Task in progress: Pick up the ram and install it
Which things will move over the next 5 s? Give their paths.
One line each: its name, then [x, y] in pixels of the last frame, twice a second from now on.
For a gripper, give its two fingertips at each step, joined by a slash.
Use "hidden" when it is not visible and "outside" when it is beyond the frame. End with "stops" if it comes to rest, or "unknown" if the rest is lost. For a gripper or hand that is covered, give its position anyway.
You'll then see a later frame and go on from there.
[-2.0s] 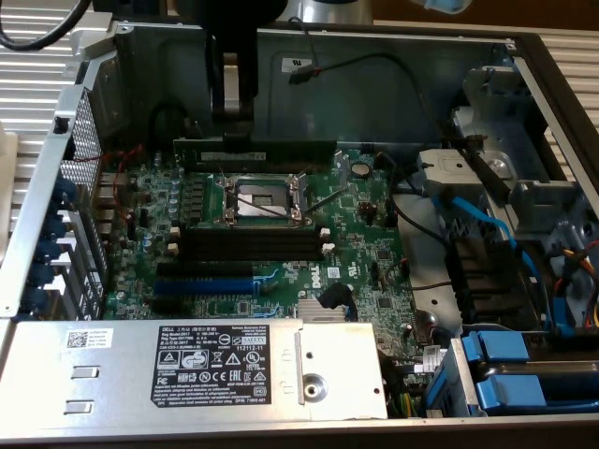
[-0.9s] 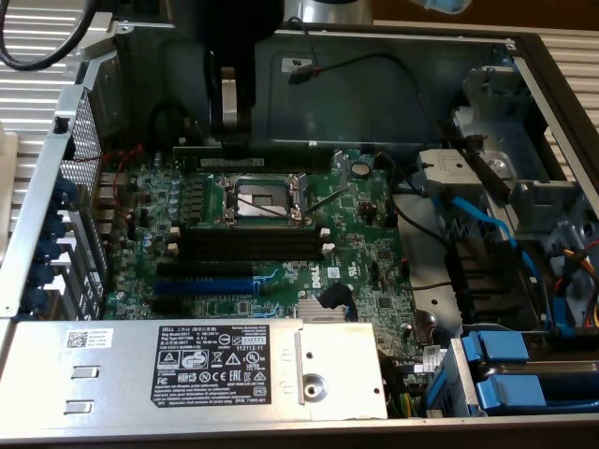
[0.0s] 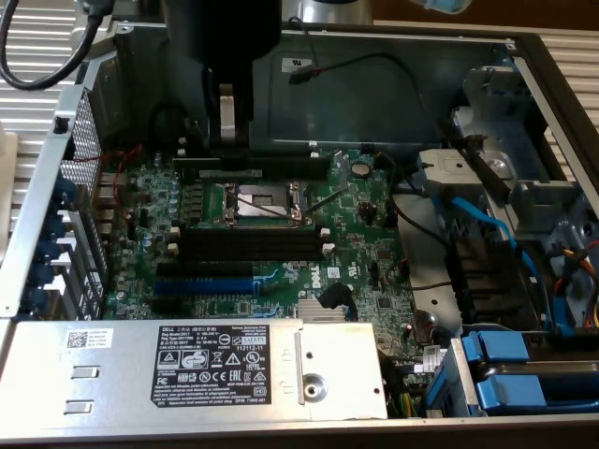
green RAM stick: [251, 169] [251, 175] [251, 180] [251, 186] [252, 191] [252, 196] [252, 200] [251, 204] [251, 210] [253, 214] [255, 217]
gripper: [236, 163]/[236, 165] [236, 168]/[236, 170] [236, 174]/[236, 177] [236, 179]/[236, 182] [236, 185]/[236, 187] [236, 190]/[236, 193] [236, 194]/[236, 196] [236, 198]/[236, 200] [236, 202]/[236, 204] [237, 208]/[237, 211] [240, 212]/[240, 214]

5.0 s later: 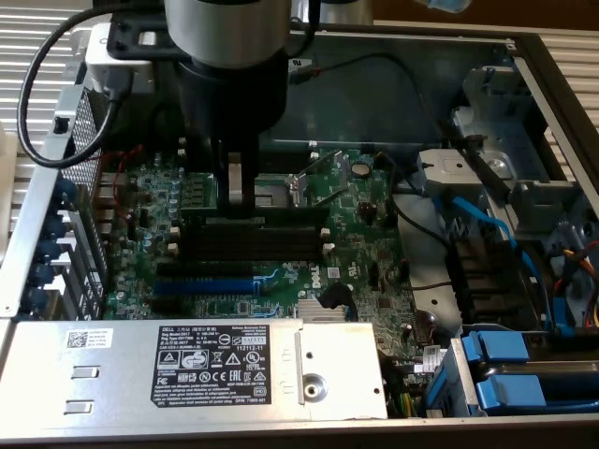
green RAM stick: [255, 217] [255, 221] [254, 224] [254, 227] [253, 229] [253, 230] stops
gripper: [240, 212]/[240, 214] [240, 215]/[240, 217] [240, 218]/[240, 221] [240, 222]/[240, 224] [239, 224]/[239, 226] [237, 225]/[237, 227] stops

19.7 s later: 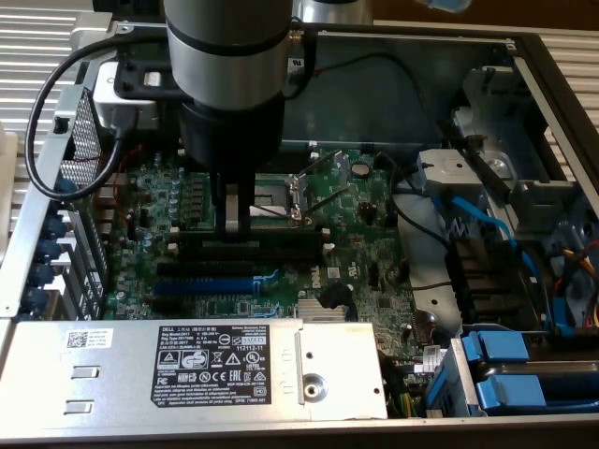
gripper: [236, 236]/[236, 238] [236, 236]/[236, 238] [236, 234]/[236, 240] [236, 230]/[236, 245] [236, 230]/[236, 245] [236, 229]/[236, 244] [236, 227]/[236, 242] [236, 224]/[236, 239] stops

